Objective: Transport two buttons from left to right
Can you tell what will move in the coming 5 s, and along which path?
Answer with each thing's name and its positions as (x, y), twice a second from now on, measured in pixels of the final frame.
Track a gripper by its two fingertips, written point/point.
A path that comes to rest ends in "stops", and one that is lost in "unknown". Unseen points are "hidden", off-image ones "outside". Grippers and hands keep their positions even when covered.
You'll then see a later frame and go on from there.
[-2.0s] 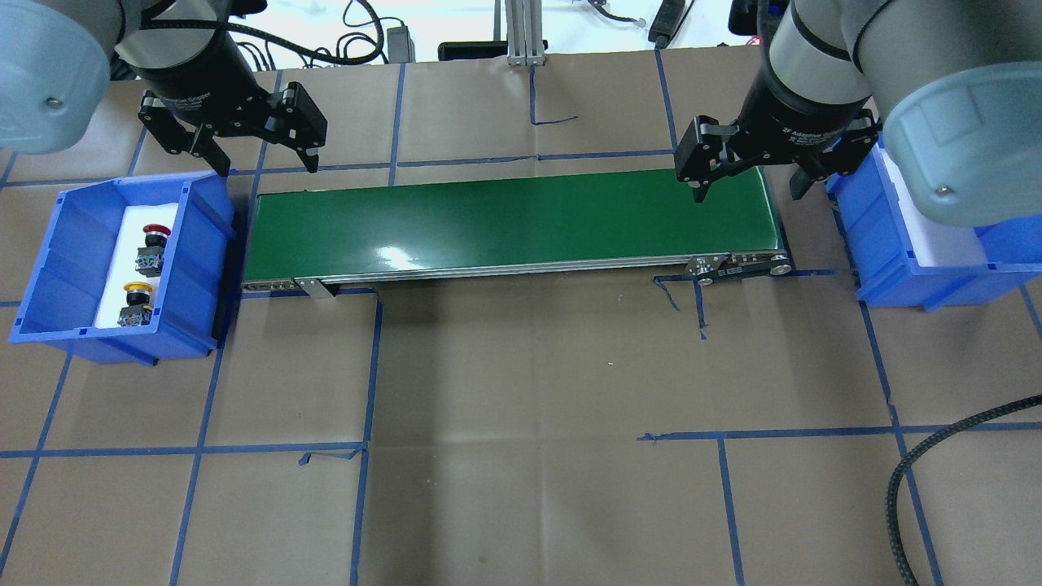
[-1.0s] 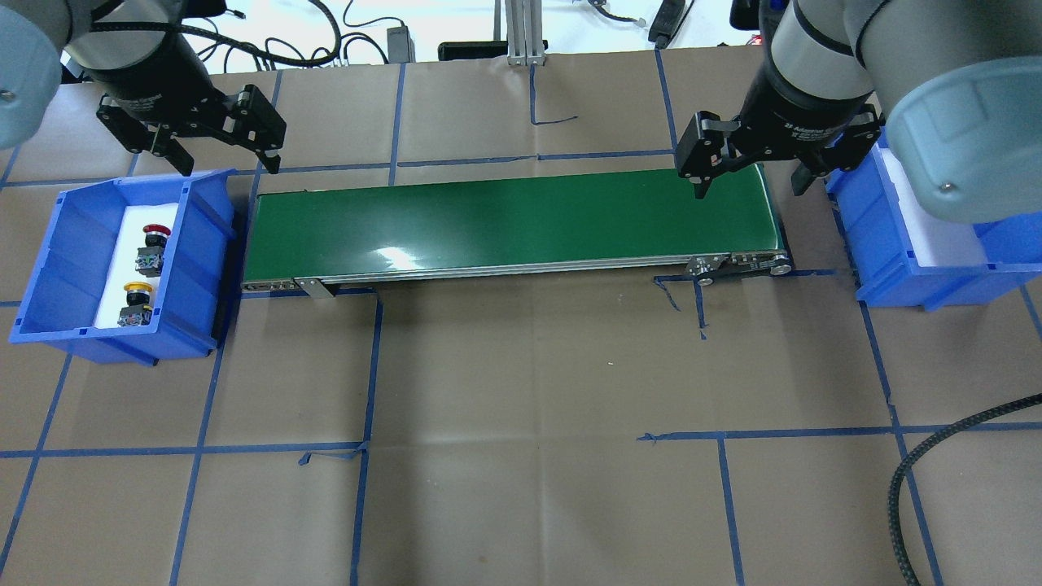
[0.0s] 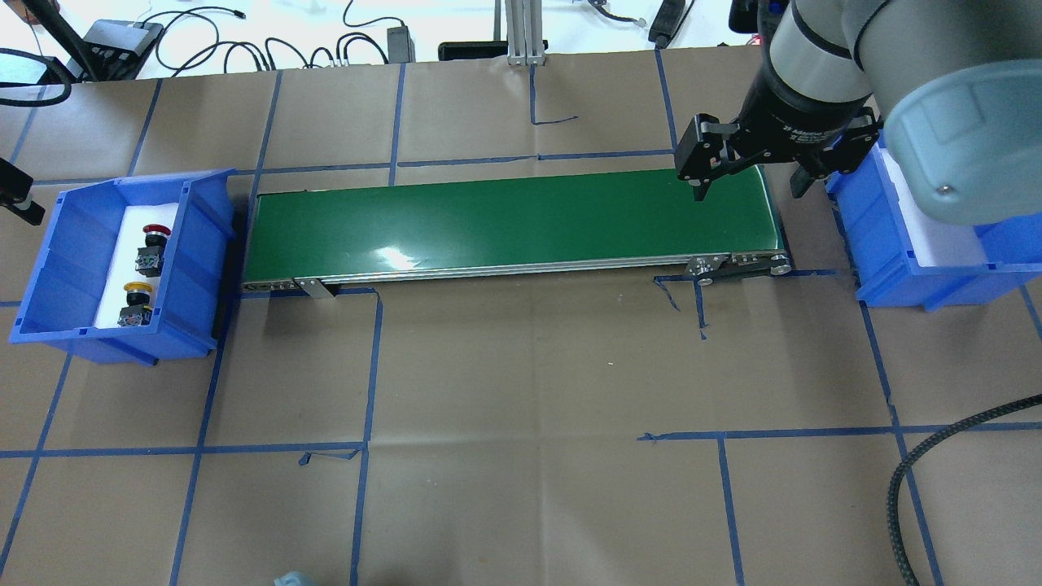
yellow-capped push button: (137, 303) (137, 303) (137, 303) (137, 303) (137, 303) (137, 303) (137, 303) (135, 301) (114, 287) (67, 257) (44, 222)
robot's left gripper: outside/(40, 218) outside/(40, 255) (14, 284)/(79, 283) (44, 295)/(107, 295) (71, 301)/(129, 302) (98, 312)/(154, 313) (110, 320)/(165, 320) (121, 318)/(159, 317) (112, 302)/(137, 302) (60, 269)/(87, 269) (28, 238)/(57, 237)

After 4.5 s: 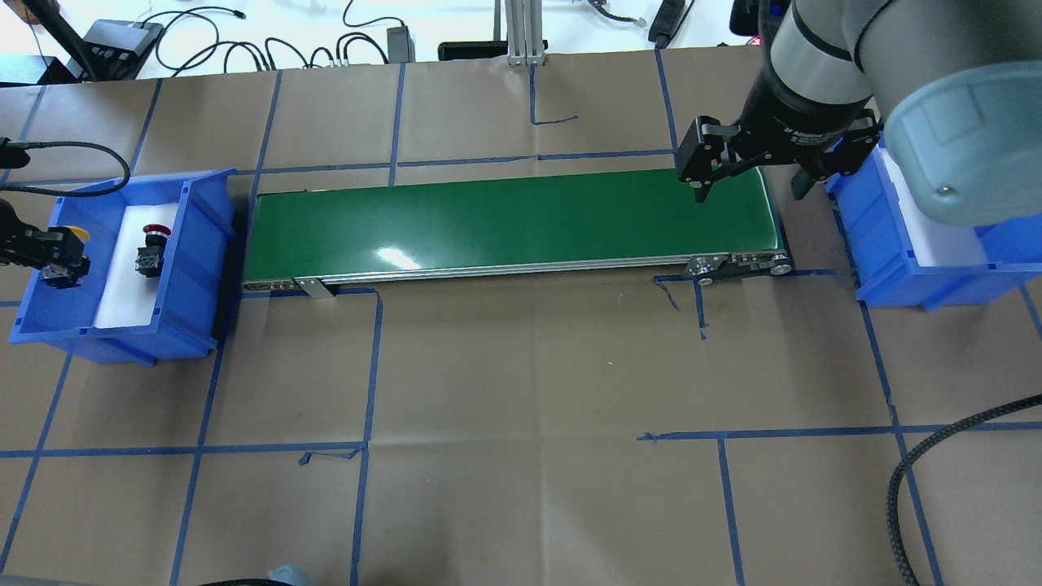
yellow-capped push button: (67, 257) (44, 221) (133, 181) (249, 184) (310, 203) (328, 213) (348, 215) (364, 214) (379, 213) (393, 213) (409, 212)
robot's left gripper: (60, 269)/(87, 269) (28, 237)/(57, 237) (120, 192)/(150, 192) (256, 196)/(283, 195) (315, 215)/(339, 216) (322, 224)/(346, 225) (291, 203)/(348, 204) (251, 163)/(317, 164) (180, 144)/(247, 144) (64, 165)/(131, 165) (13, 200)/(78, 200)

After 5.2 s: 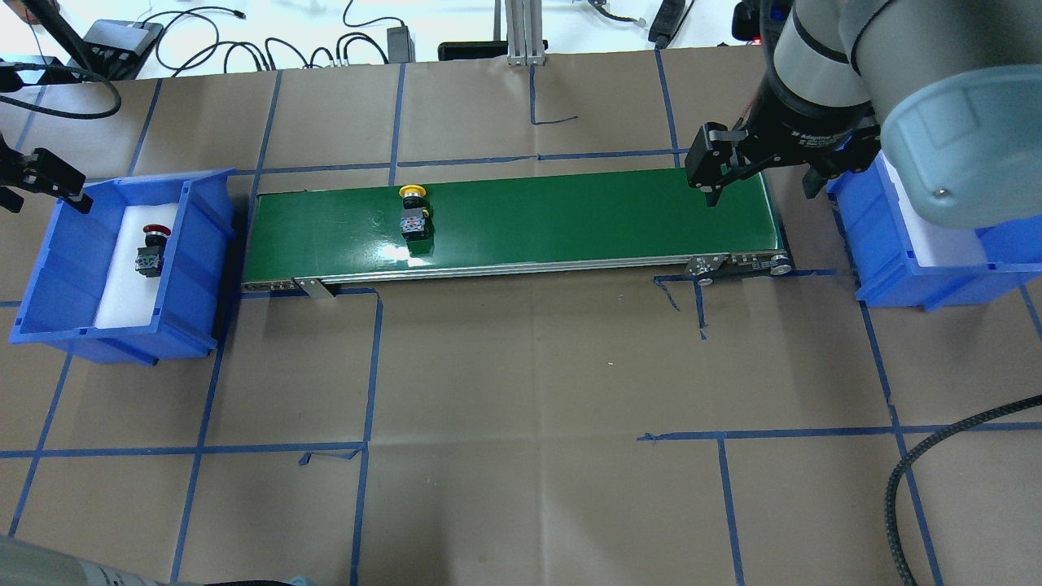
yellow-capped push button: (415, 212) (428, 210) (443, 209) (459, 209) (475, 208) (489, 208) (504, 207) (518, 205) (532, 205) (546, 203) (560, 203)
red-capped push button: (153, 249) (153, 249) (153, 249) (153, 249) (152, 249) (143, 241) (134, 233) (100, 214) (102, 198) (160, 188) (216, 194)
robot's left gripper: (21, 207)/(85, 207) (63, 226)/(123, 226) (98, 235)/(154, 235) (114, 239)/(169, 239) (123, 244)/(175, 244) (137, 250)/(168, 249) (128, 236)/(153, 236) (86, 211)/(113, 210) (77, 198)/(106, 197) (168, 179)/(197, 179) (245, 192)/(272, 191)
robot's right gripper: (714, 197)/(804, 190) (713, 198)/(802, 191) (711, 199)/(800, 192) (711, 199)/(800, 192) (711, 198)/(800, 191) (710, 198)/(799, 191) (710, 197)/(799, 191) (710, 197)/(799, 191) (707, 201)/(795, 196) (685, 221)/(764, 215) (642, 218)/(712, 218)

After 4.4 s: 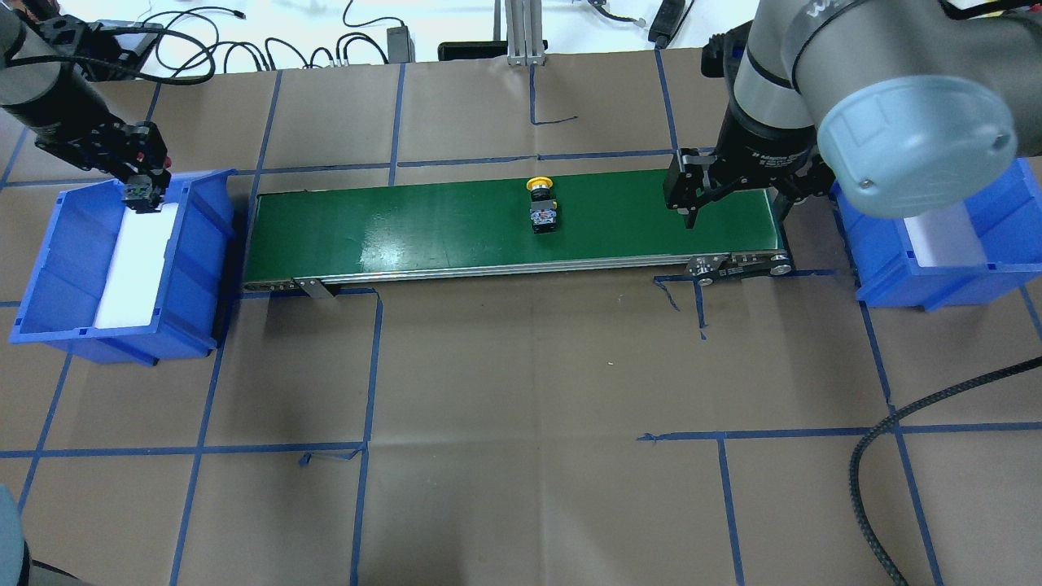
yellow-capped push button: (542, 203) (556, 203) (570, 202) (584, 202) (598, 200) (613, 199) (627, 199) (642, 198) (655, 197) (695, 187) (801, 145)
red-capped push button: (145, 186) (200, 193) (256, 199) (304, 206) (318, 213) (333, 213) (347, 213) (362, 212) (375, 212) (390, 211) (404, 210)
robot's left gripper: (135, 182)/(164, 182) (232, 186)/(259, 185) (280, 203)/(305, 203) (294, 207)/(319, 207) (280, 201)/(323, 197) (232, 170)/(298, 164) (226, 183)/(300, 177) (228, 209)/(305, 204) (214, 202)/(293, 198) stops
robot's right gripper: (692, 219)/(774, 213) (656, 220)/(729, 217) (630, 207)/(696, 208) (632, 200)/(697, 201) (641, 195)/(706, 196) (641, 195)/(703, 197) (633, 182)/(692, 184) (629, 189)/(686, 191) (629, 202)/(684, 204) (662, 212)/(688, 210) (726, 164)/(755, 161)

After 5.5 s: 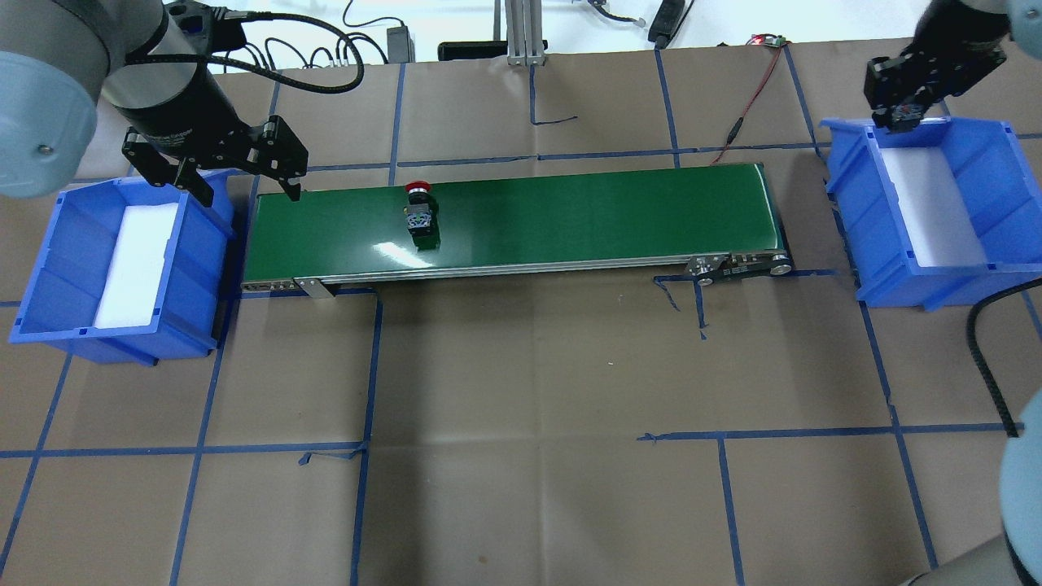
yellow-capped push button: (904, 104) (960, 141) (969, 181) (944, 222) (932, 237) stops
red-capped push button: (418, 208) (434, 207) (448, 206) (463, 205) (478, 204) (492, 204) (507, 202) (522, 201) (537, 200) (552, 199) (567, 198)
robot's right gripper: (882, 120)/(913, 116) (966, 150)/(997, 146) (944, 203)/(972, 198) (925, 248)/(951, 245) (920, 257)/(945, 254) (911, 237)/(959, 232) (932, 205)/(996, 197) (944, 160)/(1020, 152) (825, 136)/(903, 135) (723, 147)/(800, 148) (687, 163)/(760, 163)

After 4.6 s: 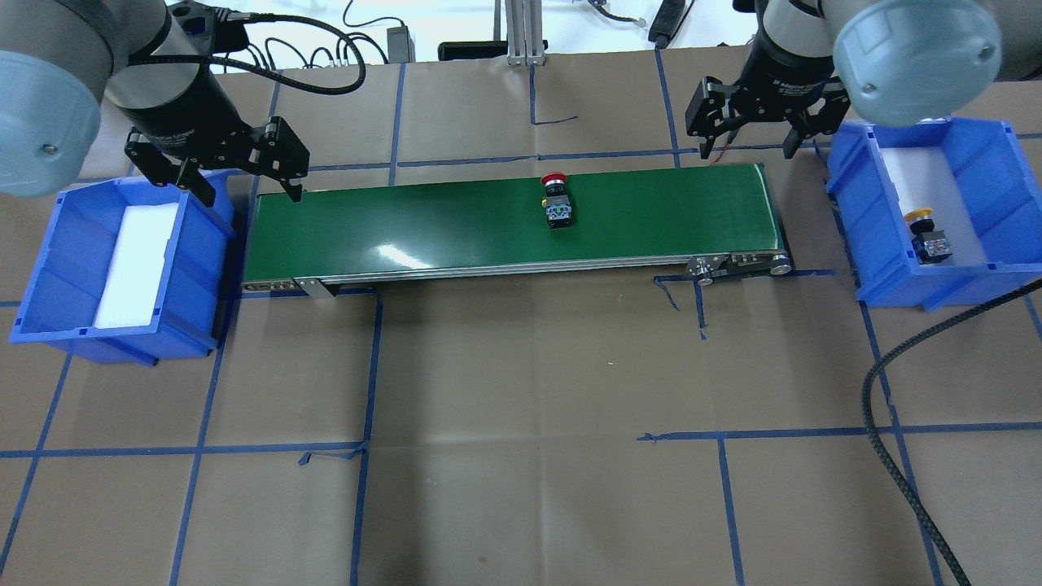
red-capped push button: (557, 199) (572, 198) (586, 197) (602, 196) (618, 195) (634, 195) (648, 194) (670, 195) (801, 148) (966, 127) (962, 139)
robot's right gripper: (707, 152)/(783, 152) (679, 167)/(751, 167) (659, 172)/(726, 176) (623, 175)/(684, 184) (614, 189)/(673, 198) (611, 199)/(668, 207) (615, 195)/(664, 201) (656, 204)/(684, 205) (774, 156)/(807, 153) (940, 134)/(973, 129) (944, 145)/(974, 140)

